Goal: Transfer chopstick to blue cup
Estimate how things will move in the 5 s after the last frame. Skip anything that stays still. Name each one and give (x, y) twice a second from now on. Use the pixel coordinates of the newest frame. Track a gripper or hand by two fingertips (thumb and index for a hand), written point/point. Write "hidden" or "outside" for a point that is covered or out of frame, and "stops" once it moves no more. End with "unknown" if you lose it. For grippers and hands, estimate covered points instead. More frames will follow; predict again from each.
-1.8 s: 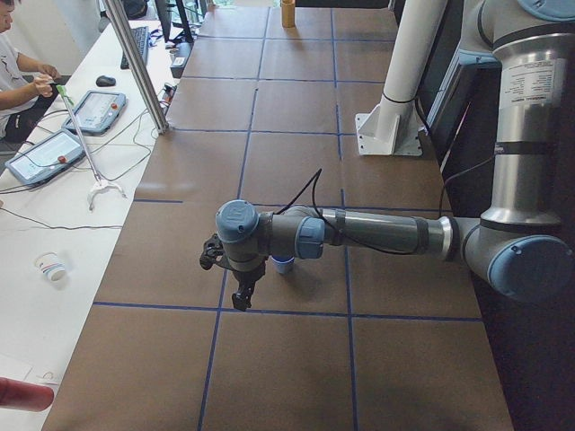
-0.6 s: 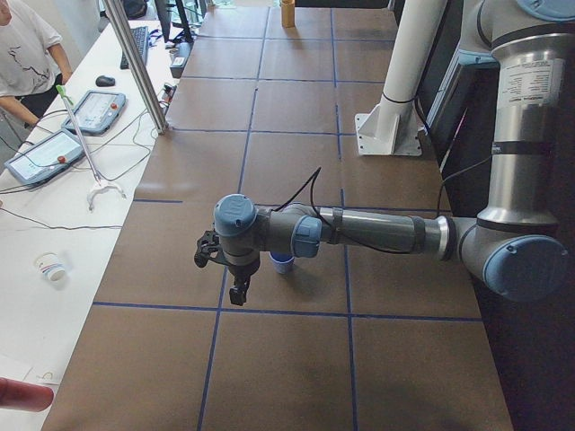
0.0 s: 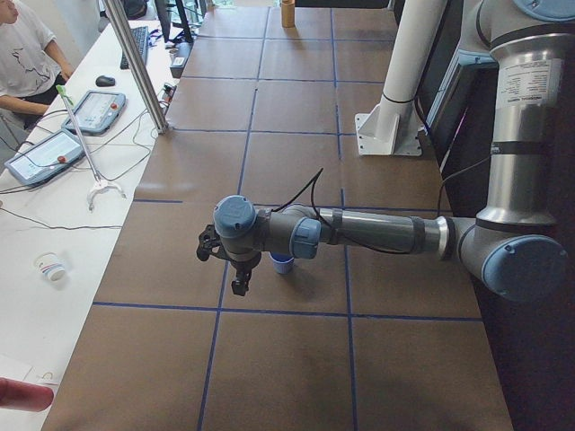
blue cup: (283, 259) (283, 259) (283, 259) (283, 259) (270, 218) hidden hidden (289, 119) stops
hand on the left: (50, 108)/(54, 112) (68, 97)/(72, 100) (85, 87)/(90, 87) (102, 77)/(108, 74) (106, 75)/(113, 76) stops
hand on the right: (66, 75)/(71, 79) (71, 63)/(77, 65) (76, 52)/(83, 52) (81, 41)/(89, 38) (105, 40)/(113, 37) (111, 39)/(119, 36) stops
robot's left gripper: (246, 288)/(255, 258) (258, 277)/(265, 249) (275, 281)/(281, 255) (279, 273)/(282, 260) (267, 232)/(267, 231) (272, 157)/(272, 156) (291, 124)/(291, 123) (293, 123)/(292, 122) (292, 124)/(291, 123) (290, 125)/(290, 123) (292, 127)/(290, 116)

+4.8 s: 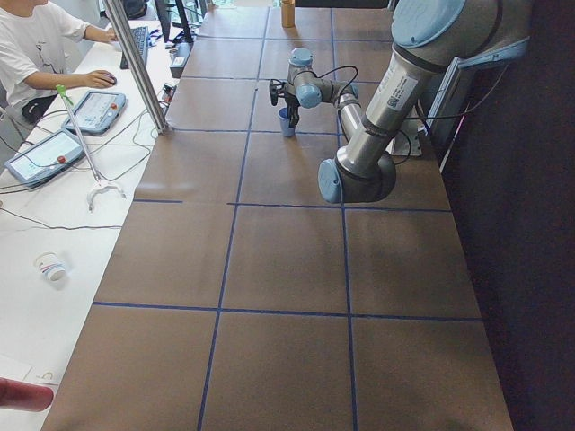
robot's left gripper: (291, 126)/(290, 120) (294, 127)/(291, 114) (295, 126)/(292, 112) (296, 128)/(294, 114) (297, 127)/(294, 113) (297, 125)/(295, 111) (297, 125)/(295, 110) (298, 125)/(295, 110) (298, 125)/(295, 110) (301, 119)/(298, 104) (300, 118)/(298, 101)

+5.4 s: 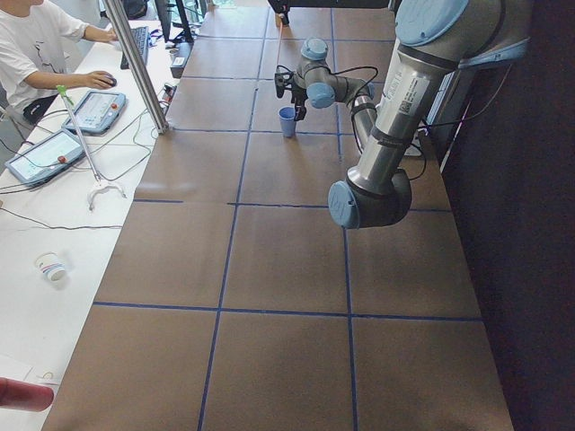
pink chopstick: (280, 40) (285, 68) (287, 90) (287, 98) (286, 102) hidden hidden (285, 106) stops
robot's left gripper: (296, 121)/(293, 104) (297, 128)/(294, 111) (298, 129)/(294, 112) (298, 129)/(295, 112) (296, 132)/(292, 113) (282, 149)/(281, 130) (262, 182)/(267, 161) (240, 230)/(254, 208) (235, 289)/(253, 262) (244, 308)/(260, 279) (246, 311)/(262, 282)
robot's right gripper: (285, 24)/(286, 24) (285, 56)/(286, 56) (290, 73)/(291, 73) (286, 88)/(287, 88) (278, 74)/(284, 71) (264, 27)/(273, 27) (271, 14)/(275, 11) (284, 3)/outside outside stops

